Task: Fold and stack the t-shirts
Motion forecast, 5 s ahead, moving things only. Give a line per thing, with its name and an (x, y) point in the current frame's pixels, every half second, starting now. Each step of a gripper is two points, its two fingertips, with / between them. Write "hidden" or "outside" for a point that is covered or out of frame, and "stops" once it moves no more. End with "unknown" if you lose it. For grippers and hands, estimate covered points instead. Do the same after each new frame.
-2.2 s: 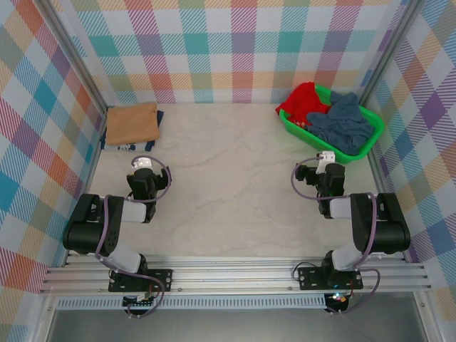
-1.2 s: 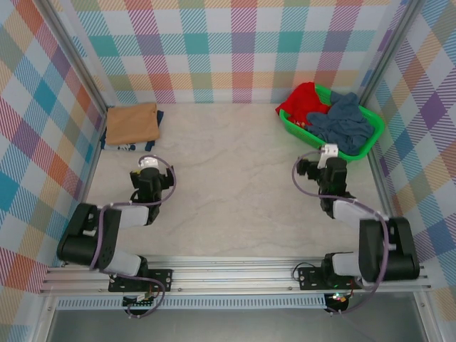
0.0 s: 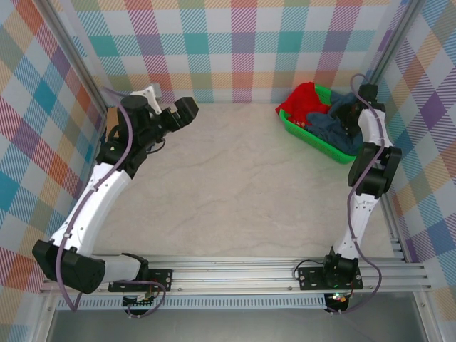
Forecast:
blue t-shirt: (342, 125) (341, 125) (337, 108) (312, 83) (240, 131) (214, 170) (211, 176) (208, 175) (206, 175) (217, 163) (228, 148)
robot's left gripper: (174, 114)/(195, 103) (182, 124)/(201, 115) (181, 125)/(200, 116) (173, 124)/(193, 114) (154, 133)/(174, 120) (161, 172)/(175, 163) (196, 194)/(212, 191) (216, 200)/(221, 201) (211, 188)/(211, 188) (182, 133)/(182, 133) (159, 91)/(159, 91)
robot's right gripper: (335, 118)/(346, 131) (337, 121)/(339, 123) (335, 91)/(335, 91) (309, 36)/(309, 36) (221, 77)/(221, 77) (205, 154)/(216, 158) (250, 201)/(262, 205) (247, 209)/(258, 214) (236, 206)/(242, 209) (252, 148)/(252, 148) (278, 101)/(278, 101)

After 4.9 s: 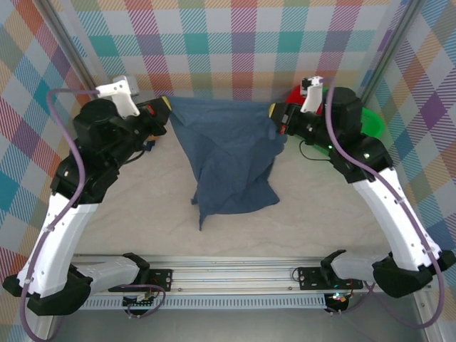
blue t-shirt: (228, 151) (229, 130) (229, 108) (226, 130) (221, 156) (213, 187) (214, 185) (215, 172) stops
robot's left gripper: (164, 99)/(164, 99) (165, 56)/(165, 56) (164, 64)/(165, 64) (150, 71)/(150, 71) (161, 93)/(170, 86) (162, 166)/(172, 159) (175, 208)/(181, 203) (170, 182)/(176, 177) (165, 183)/(176, 176) (165, 199)/(174, 192) (165, 200)/(174, 193)
robot's right gripper: (273, 107)/(273, 107) (283, 72)/(283, 72) (279, 71)/(279, 71) (288, 74)/(288, 74) (252, 75)/(263, 81) (279, 159)/(289, 166) (278, 201)/(284, 206) (285, 174)/(293, 179) (289, 203)/(297, 208) (286, 202)/(291, 206) (284, 188)/(287, 189)

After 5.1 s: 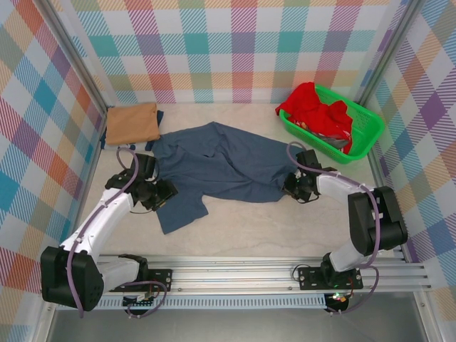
blue t-shirt: (216, 169) (217, 169) (217, 170) (217, 170) (218, 169) (218, 169) (219, 168) (217, 160) (212, 145) (207, 123) (203, 75)
robot's left gripper: (164, 201)/(174, 194) (164, 209)/(174, 202) (168, 210)/(177, 203) (167, 209)/(177, 201) (156, 223)/(169, 212) (162, 233)/(170, 226) (167, 229)/(167, 228) (160, 136)/(160, 136) (93, 53)/(94, 53) (125, 23)/(125, 23) outside
robot's right gripper: (285, 191)/(286, 192) (289, 195)/(292, 197) (289, 198)/(294, 201) (290, 199)/(291, 201) (298, 194)/(298, 194) (298, 198)/(298, 198) (297, 197)/(297, 197) (302, 132)/(302, 132) (335, 74)/(335, 74) (301, 55)/(301, 55) (303, 25)/(303, 25)

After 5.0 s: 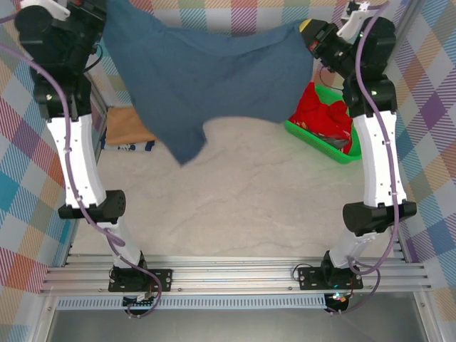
blue t-shirt: (203, 75) (197, 106) (200, 151) (202, 156) (206, 162) (211, 168) (215, 172) (219, 176) (217, 179) stops
robot's left gripper: outside (150, 122)/(150, 122) (172, 210)/(172, 210) (162, 213)/(162, 213) (166, 218)/(166, 218) (162, 222)/(162, 221) (161, 231)/(161, 231) (163, 228)/(163, 228) (146, 231)/(146, 231) (142, 233)/(142, 233) (157, 232)/(157, 232)
robot's right gripper: (303, 25)/(303, 25) (281, 129)/(281, 129) (279, 189)/(279, 189) (296, 192)/(296, 192) (301, 200)/(301, 200) (307, 207)/(307, 207) (312, 221)/(312, 221) (310, 233)/(310, 233) (298, 231)/(298, 231) (292, 224)/(292, 224) (305, 237)/(305, 237)

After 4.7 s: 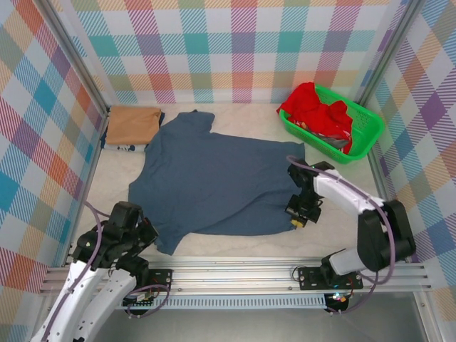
blue t-shirt: (213, 181) (218, 183) (222, 184) (223, 181) (223, 176) (223, 173) stops
robot's left gripper: (154, 234)/(154, 234) (154, 233)/(154, 232) (152, 221)/(152, 221) (160, 203)/(160, 203) (162, 180)/(162, 180) (165, 164)/(165, 164) (168, 159)/(168, 159) (166, 161)/(166, 161) (165, 163)/(166, 163) (162, 162)/(172, 156) (173, 180)/(181, 173)
robot's right gripper: (297, 225)/(297, 225) (308, 239)/(308, 239) (306, 238)/(306, 238) (303, 224)/(303, 224) (304, 216)/(304, 216) (304, 206)/(304, 206) (307, 206)/(307, 206) (306, 204)/(306, 204) (307, 202)/(307, 202) (309, 182)/(312, 189) (305, 189)/(309, 198)

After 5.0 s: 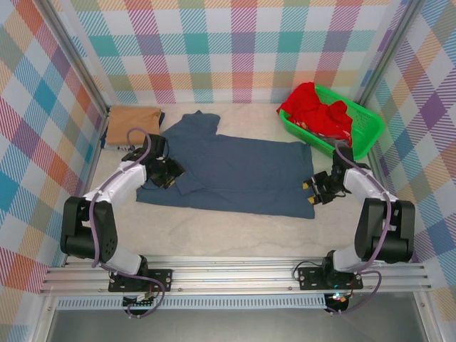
robot's left gripper: (173, 180)/(181, 173) (171, 180)/(178, 174) (180, 196)/(186, 190) (184, 188)/(185, 188) (192, 172)/(192, 172) (204, 168)/(204, 168) (212, 170)/(212, 169) (195, 164)/(204, 159) (170, 181)/(174, 178) (166, 188)/(169, 186) (165, 188)/(168, 186)
robot's right gripper: (305, 189)/(309, 197) (302, 184)/(305, 191) (302, 188)/(305, 194) (301, 183)/(304, 190) (301, 185)/(304, 192) (301, 186)/(304, 193) (301, 186)/(304, 193) (305, 191)/(308, 199) (308, 189)/(311, 196) (308, 182)/(311, 188) (309, 186)/(313, 192)

